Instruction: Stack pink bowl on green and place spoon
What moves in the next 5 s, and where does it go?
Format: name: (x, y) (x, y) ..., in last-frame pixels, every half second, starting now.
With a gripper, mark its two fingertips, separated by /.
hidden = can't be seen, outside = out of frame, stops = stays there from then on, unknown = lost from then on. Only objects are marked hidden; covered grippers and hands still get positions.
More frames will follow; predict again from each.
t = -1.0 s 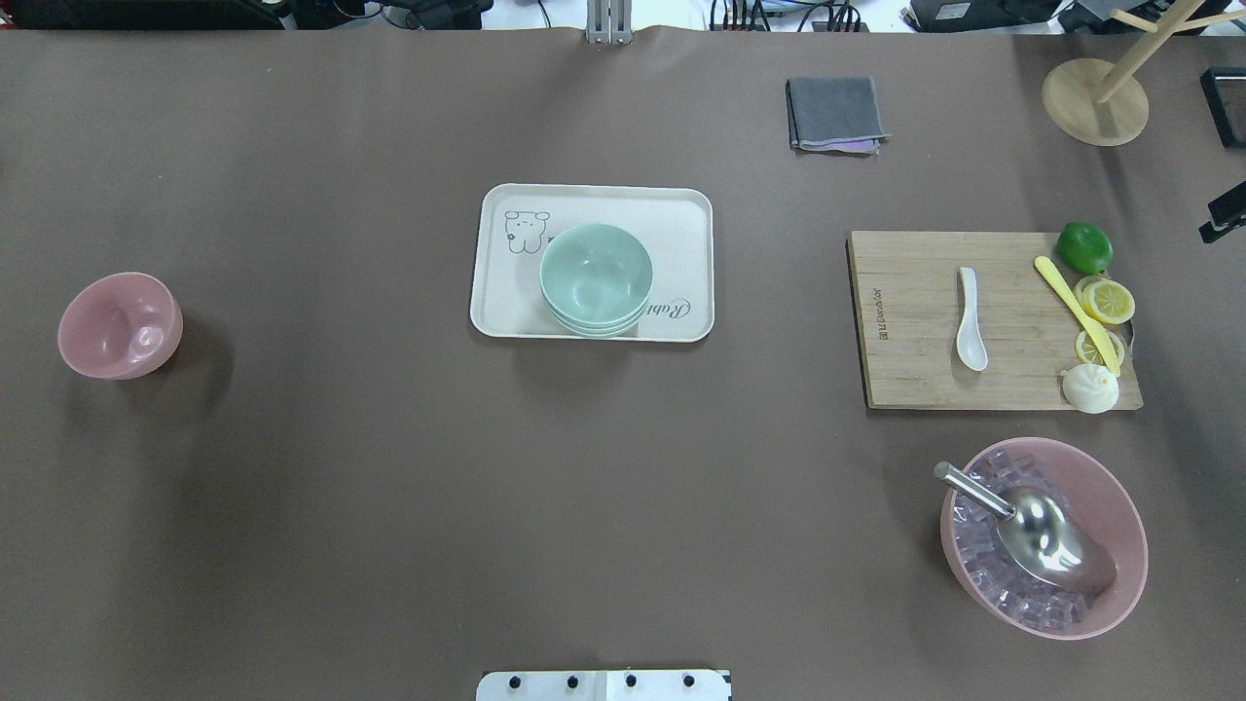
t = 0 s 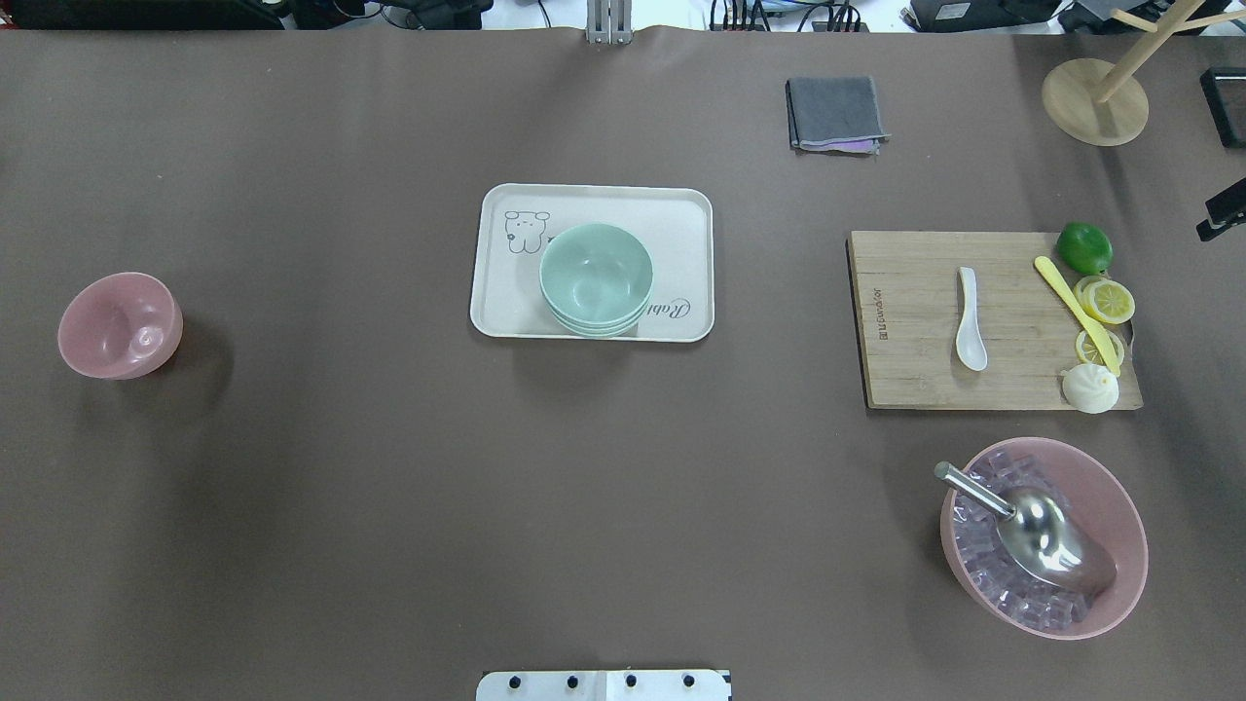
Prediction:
small pink bowl: (121, 325) (121, 325) (121, 325) (121, 325) (121, 325) (121, 325) (121, 325) (159, 324) (279, 257) (433, 190) (540, 204)
robot's left gripper: outside outside outside/(0, 255) outside/(14, 267) (12, 274)/(80, 270) (43, 306)/(114, 306) (22, 335)/(89, 339) (101, 338)/(108, 339) (225, 264)/(228, 264) (383, 211)/(386, 210) (491, 225)/(494, 224)
robot's right gripper: (1205, 235)/outside (1198, 236)/outside (1180, 240)/outside (1162, 247)/(1227, 240) (1101, 246)/(1167, 245) (1041, 253)/(1108, 255) (1022, 254)/(1089, 256) (965, 259)/(1031, 263) (928, 271)/(994, 277) (936, 294)/(997, 302) (953, 313)/(982, 317)

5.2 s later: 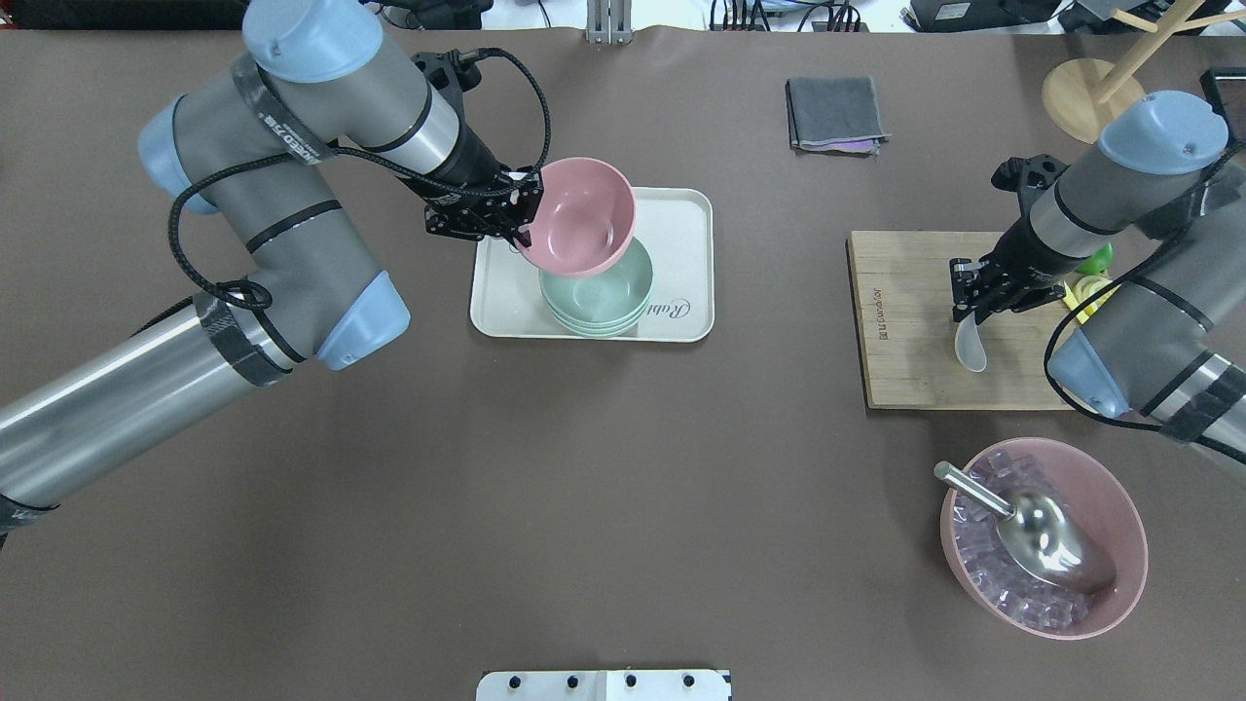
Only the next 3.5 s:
small pink bowl: (576, 216) (601, 266) stops
white ceramic spoon: (970, 323) (888, 271) (743, 222) (641, 233) (615, 260) stops
robot's left gripper: (521, 240)/(525, 238) (541, 280)/(577, 271) (386, 270)/(455, 254) (245, 254)/(311, 243) (168, 236)/(234, 225) outside/(43, 240) outside outside
robot's right gripper: (956, 315)/(970, 317) (879, 261)/(894, 264) (740, 177)/(754, 185) (625, 220)/(638, 231) (701, 204)/(748, 237) (998, 174)/(1065, 203) (1192, 215)/outside outside

